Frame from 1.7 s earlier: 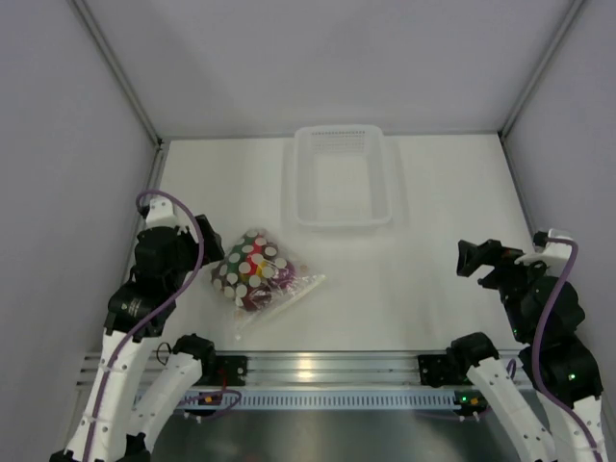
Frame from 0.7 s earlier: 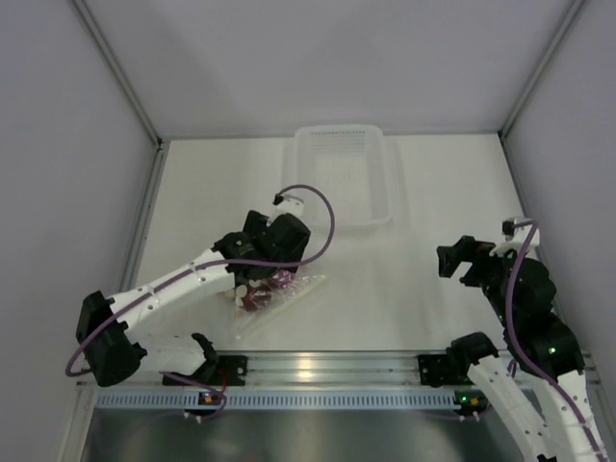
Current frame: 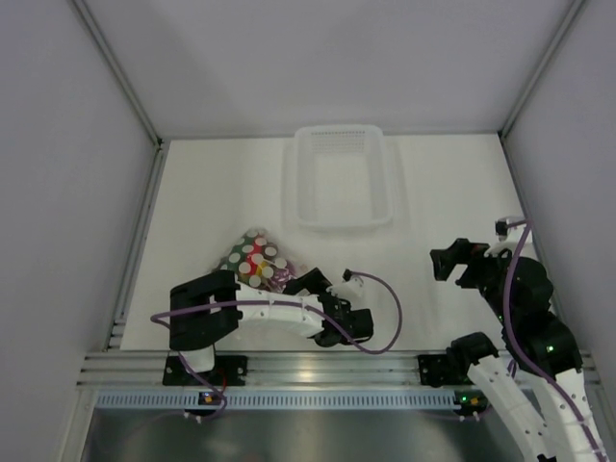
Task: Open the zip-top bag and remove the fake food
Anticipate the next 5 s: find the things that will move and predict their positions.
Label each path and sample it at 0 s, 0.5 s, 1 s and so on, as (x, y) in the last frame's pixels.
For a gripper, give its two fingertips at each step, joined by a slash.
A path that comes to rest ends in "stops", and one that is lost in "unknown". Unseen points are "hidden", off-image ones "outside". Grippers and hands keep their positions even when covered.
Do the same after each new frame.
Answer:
polka-dot zip-top bag: (262, 279) (261, 275) (260, 270) (304, 248) (304, 224) (278, 201) (276, 209) (278, 216) (282, 223) (303, 246) (328, 267)
dark red apple: hidden hidden hidden (355, 233) (327, 207) (290, 168) hidden (295, 227) (299, 231) (317, 248) (330, 261)
yellow lemon: (262, 269) hidden hidden (333, 258) (318, 235) (298, 201) (293, 204) (289, 214) (289, 220) hidden hidden
robot's left gripper: (289, 282)/(310, 304) (283, 285)/(299, 298) (283, 283)/(283, 283) (291, 240)/(291, 240) (261, 198)/(261, 198) (261, 181)/(261, 181) (263, 186)/(263, 186) (268, 191)/(268, 191) (267, 196)/(267, 196) (249, 214)/(254, 207) (264, 202)/(307, 207)
robot's right gripper: (433, 249)/(470, 251) (431, 251)/(467, 252) (432, 252)/(468, 252) (400, 259)/(424, 253) (368, 269)/(381, 247) (312, 294)/(322, 259) (299, 272)/(308, 252) (304, 249)/(311, 241) (314, 231)/(315, 229) (325, 235)/(327, 233) (344, 254)/(345, 252)

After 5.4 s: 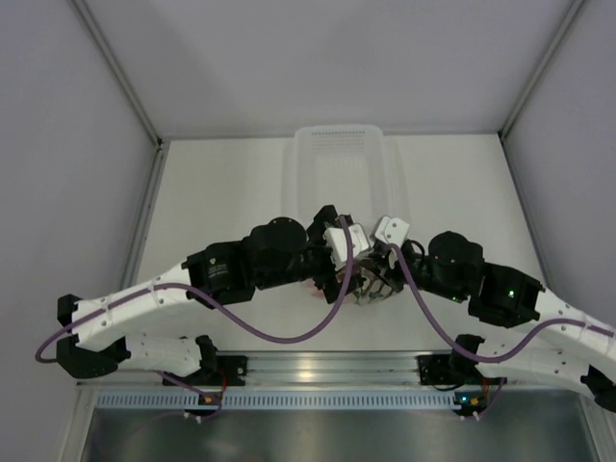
polka-dot zip-top bag: (346, 273) (351, 284) (345, 288) (344, 293) (347, 301) (348, 305) (350, 303) (347, 299) (349, 299) (351, 299) (357, 296)
dark red apple: hidden (361, 279) (357, 278) (359, 280) (361, 288) (361, 291) (360, 289) (353, 289) (355, 287) (359, 285) (373, 277)
yellow lemon: hidden hidden hidden (336, 284) (341, 291) (343, 295) (346, 296) (339, 296) (340, 301) (344, 301) (358, 297)
robot's left gripper: (349, 236)/(365, 279) (350, 243)/(358, 270) (350, 262)/(350, 262) (348, 273)/(348, 273) (350, 281)/(350, 281) (348, 280)/(348, 280) (348, 267)/(347, 280) (348, 250)/(348, 275) (355, 259)/(354, 271) (358, 263)/(358, 266) (348, 273)/(348, 276)
robot's right gripper: (360, 259)/(361, 257) (365, 264)/(366, 262) (368, 268)/(373, 256) (384, 281)/(391, 261) (377, 282)/(378, 276) (377, 279)/(378, 277) (370, 266)/(370, 265) (352, 272)/(352, 271) (354, 269)/(354, 269) (357, 267)/(357, 266) (373, 254)/(373, 253)

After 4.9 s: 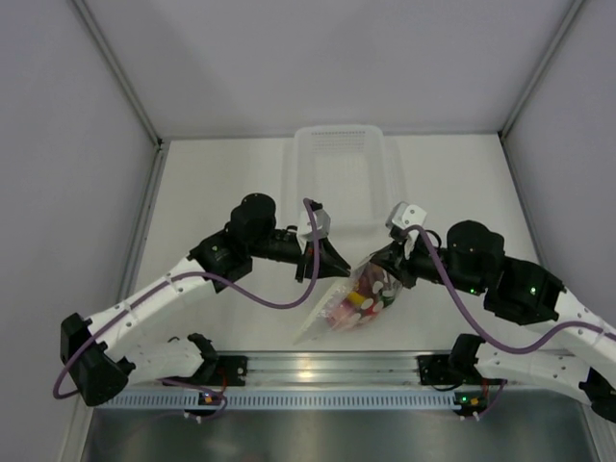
polka-dot zip-top bag: (356, 298) (366, 284) (385, 281) (395, 281) (379, 294) (381, 296) (381, 299) (380, 295) (378, 292) stops
dark red apple: (372, 279) (387, 266) (403, 262) (412, 262) (400, 276) (401, 277) (400, 280) (399, 277) stops
yellow lemon: (356, 299) (368, 281) (383, 279) (392, 280) (380, 293) (384, 295) (382, 299) (382, 294) (379, 291) stops
robot's left gripper: (350, 271)/(350, 274) (332, 283)/(332, 286) (323, 294)/(324, 297) (323, 294)/(324, 308) (335, 246)/(344, 274) (348, 261)/(354, 282) (356, 273)/(360, 293) (353, 267)/(360, 286) (351, 267)/(356, 283) stops
robot's right gripper: (370, 255)/(370, 255) (392, 245)/(392, 244) (416, 235)/(416, 235) (420, 239)/(420, 238) (408, 256)/(408, 255) (406, 256)/(407, 255) (406, 256)/(406, 255) (404, 255)/(404, 254) (405, 251)/(406, 250) stops

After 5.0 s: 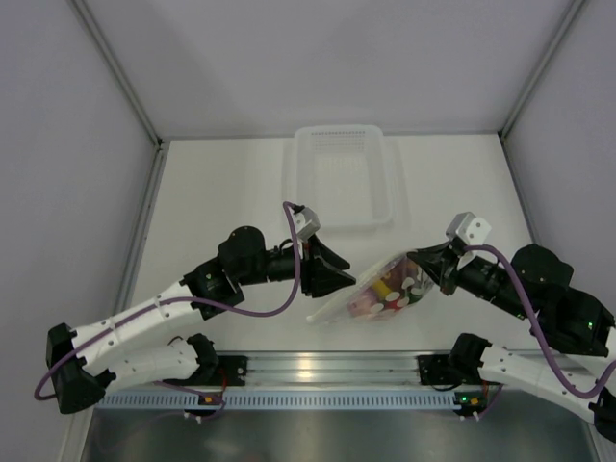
polka-dot zip-top bag: (380, 290) (380, 291) (378, 287) (376, 281) (348, 275) (306, 260) (308, 274) (312, 276) (327, 282) (339, 282) (338, 284)
dark red apple: (398, 272) (398, 274) (396, 273) (394, 270) (368, 267) (321, 256) (317, 268) (325, 270) (340, 271) (352, 276) (349, 276)
yellow lemon: (381, 289) (381, 290) (379, 287) (376, 283) (344, 272) (299, 255) hidden (299, 268) (310, 274) hidden hidden
robot's left gripper: (351, 267)/(356, 280) (351, 270)/(355, 282) (353, 275)/(357, 287) (359, 278)/(359, 278) (335, 241)/(335, 241) (292, 230)/(292, 230) (292, 241)/(292, 241) (288, 247)/(288, 247) (301, 253)/(301, 253) (322, 254)/(322, 254) (326, 254)/(326, 254)
robot's right gripper: (408, 250)/(408, 250) (407, 251)/(408, 250) (409, 251)/(409, 250) (406, 247)/(406, 247) (379, 243)/(403, 229) (340, 252)/(366, 253) (323, 278)/(331, 277) (348, 272)/(349, 272) (359, 272)/(368, 270) (367, 259)/(379, 253) (343, 271)/(360, 263)

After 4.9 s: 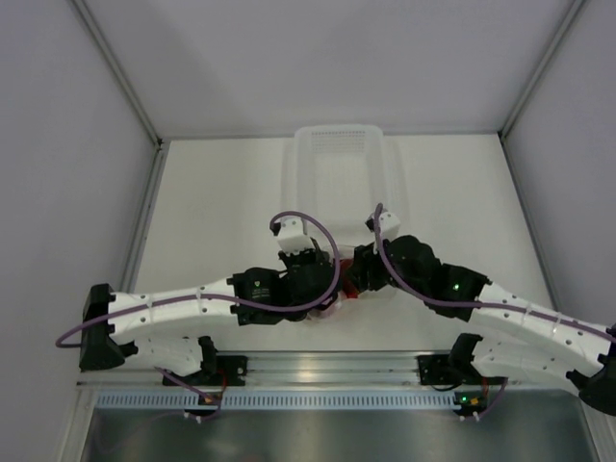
polka-dot zip-top bag: (341, 284) (329, 284) (322, 289) (319, 290) (313, 289) (319, 284) (331, 285) (336, 286) (342, 284) (338, 286) (335, 284)
dark red apple: (350, 277) (343, 270) hidden hidden hidden (331, 264) (345, 263) (349, 247) (359, 189) (354, 183) (351, 191)
yellow lemon: hidden hidden hidden hidden hidden (314, 279) (323, 279) (327, 280) (327, 280) (322, 282) (320, 280)
robot's left gripper: (326, 254)/(326, 254) (327, 258)/(327, 258) (328, 264)/(328, 264) (325, 267)/(325, 267) (325, 267)/(325, 267) (313, 260)/(313, 260) (313, 263)/(313, 263) (315, 266)/(315, 266) (314, 270)/(314, 270) (307, 269)/(307, 269) (308, 268)/(308, 268)
robot's right gripper: (344, 271)/(359, 264) (336, 270)/(360, 259) (324, 276)/(349, 263) (321, 275)/(344, 263) (317, 272)/(339, 262) (324, 267)/(347, 256) (338, 269)/(359, 256) (341, 262)/(361, 246) (352, 188)/(379, 181) (340, 175)/(363, 169) (340, 166)/(372, 156)

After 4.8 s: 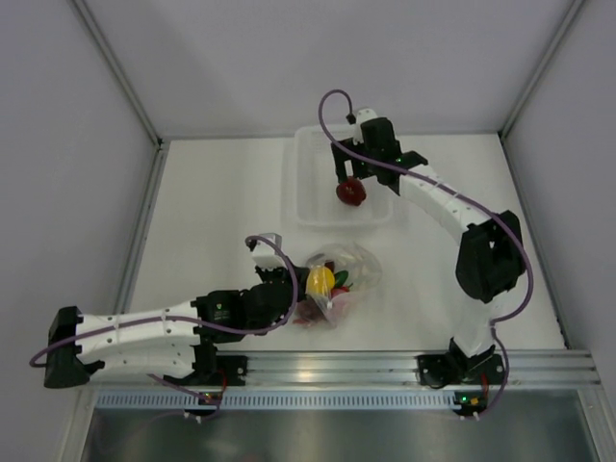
polka-dot zip-top bag: (335, 285) (335, 280) (344, 272) (344, 273) (343, 274) (344, 272) (346, 269) (344, 269) (336, 268) (313, 273) (295, 277)
yellow lemon: (321, 281) (320, 277) (336, 266) (337, 269) (338, 272) (339, 267) (340, 261) (340, 253) (362, 212) (364, 178) (353, 164)
robot's left gripper: (307, 269)/(307, 269) (315, 258)/(315, 258) (335, 244)/(335, 244) (332, 255)/(332, 255) (324, 260)/(324, 260) (321, 263)/(321, 263) (317, 262)/(317, 262) (311, 259)/(311, 259) (301, 258)/(301, 258) (272, 254)/(272, 254) (271, 254)/(271, 254)
robot's right gripper: (337, 172)/(368, 163) (353, 204)/(370, 196) (341, 267)/(351, 262) (336, 269)/(356, 264) (323, 276)/(350, 270) (322, 265)/(351, 260) (327, 259)/(353, 253) (326, 265)/(350, 253) (339, 238)/(364, 222) (362, 171)/(390, 168) (345, 165)/(375, 160)

